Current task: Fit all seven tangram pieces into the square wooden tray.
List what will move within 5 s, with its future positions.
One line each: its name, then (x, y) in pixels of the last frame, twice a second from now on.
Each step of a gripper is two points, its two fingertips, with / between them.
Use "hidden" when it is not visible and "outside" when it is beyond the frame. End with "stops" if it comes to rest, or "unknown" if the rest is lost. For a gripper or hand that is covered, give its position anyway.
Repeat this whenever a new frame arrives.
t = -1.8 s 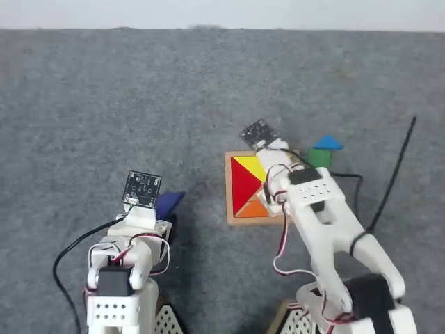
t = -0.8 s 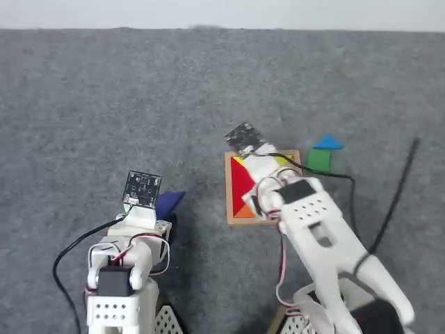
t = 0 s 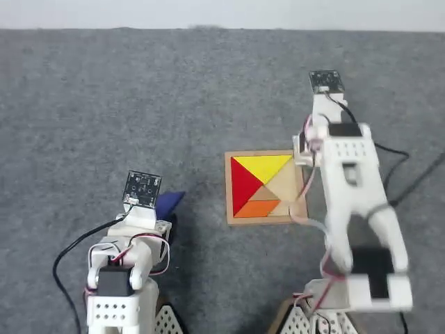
right gripper: (305, 148)/(325, 147) (303, 153)/(326, 152) (302, 158)/(327, 158) (300, 160)/(327, 160) (298, 160)/(321, 159) (277, 172)/(298, 164) (268, 186)/(284, 172) (268, 190)/(283, 174) (270, 191)/(285, 174) (269, 192)/(284, 175) (264, 193)/(278, 177)

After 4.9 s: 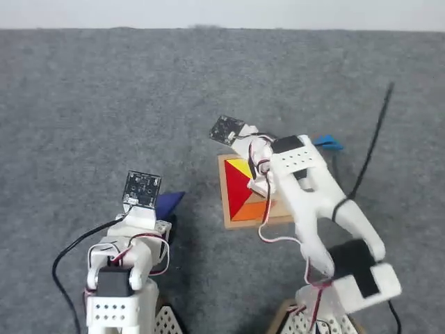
right gripper: (261, 193)/(276, 177) (273, 192)/(288, 176) (272, 191)/(287, 175) (271, 190)/(286, 174) (269, 189)/(287, 172) (281, 174)/(294, 162) (275, 185)/(283, 178) (260, 194)/(265, 189) (260, 196)/(265, 191) (264, 186)/(269, 182) (301, 144)/(315, 139)

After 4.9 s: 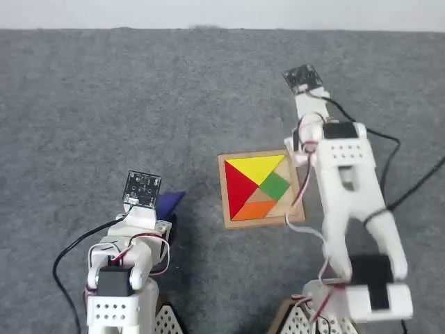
small blue triangle piece: hidden (328, 143) (328, 143) (328, 143) hidden hidden hidden hidden (271, 176) (279, 173) (280, 171)
right gripper: (299, 147)/(312, 142) (311, 135)/(325, 125) (322, 140)/(335, 127) (325, 149)/(334, 133) (325, 151)/(331, 136) (324, 151)/(330, 137) (311, 152)/(321, 141) (280, 168)/(291, 158) (264, 177)/(275, 167) (270, 175)/(282, 165) (273, 169)/(285, 158)

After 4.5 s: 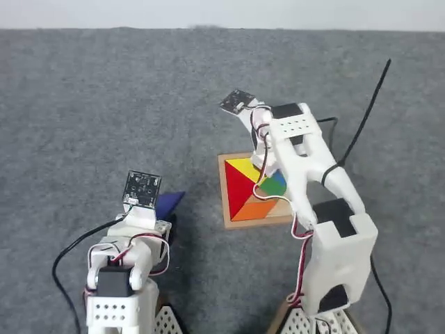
left gripper: (147, 212)/(172, 214) (147, 212)/(172, 214) (147, 212)/(172, 214) (147, 212)/(172, 214) (147, 212)/(172, 214) (148, 212)/(174, 215) (150, 212)/(176, 216) (153, 212)/(179, 216) (121, 184)/(145, 189) (141, 195)/(161, 210) (152, 196)/(169, 207)
right gripper: (270, 175)/(282, 165) (273, 169)/(285, 158) (276, 163)/(289, 152) (279, 152)/(292, 142) (282, 167)/(290, 161) (288, 183)/(297, 179) (299, 201)/(315, 194) (311, 219)/(333, 210) stops

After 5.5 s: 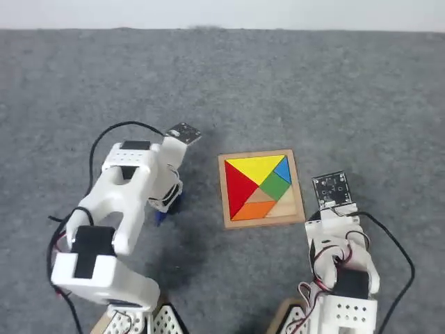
dark purple triangle piece: (166, 205) (169, 190) hidden hidden hidden hidden hidden (285, 205) (285, 205) hidden (285, 205)
left gripper: (157, 198)/(171, 209) (161, 184)/(175, 196) (226, 186)/(239, 197) (266, 188)/(279, 199) (269, 189)/(283, 201) (272, 190)/(286, 202) (275, 190)/(290, 203) (273, 193)/(286, 204) (264, 200)/(270, 207) (275, 204)/(279, 209) (275, 202)/(278, 206)
right gripper: (309, 219)/(332, 210) (309, 219)/(332, 210) (320, 217)/(342, 211) (326, 216)/(348, 211) stops

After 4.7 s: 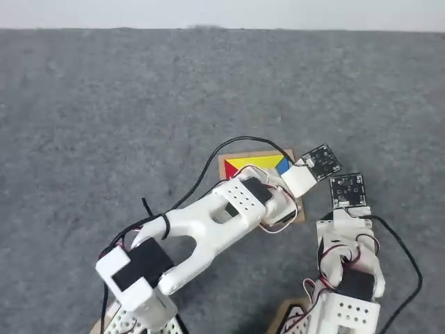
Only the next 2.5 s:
left gripper: (279, 206)/(282, 210) (272, 199)/(275, 203) (192, 177)/(205, 178) (111, 156)/(135, 154) (115, 192)/(132, 191) (121, 207)/(138, 207)

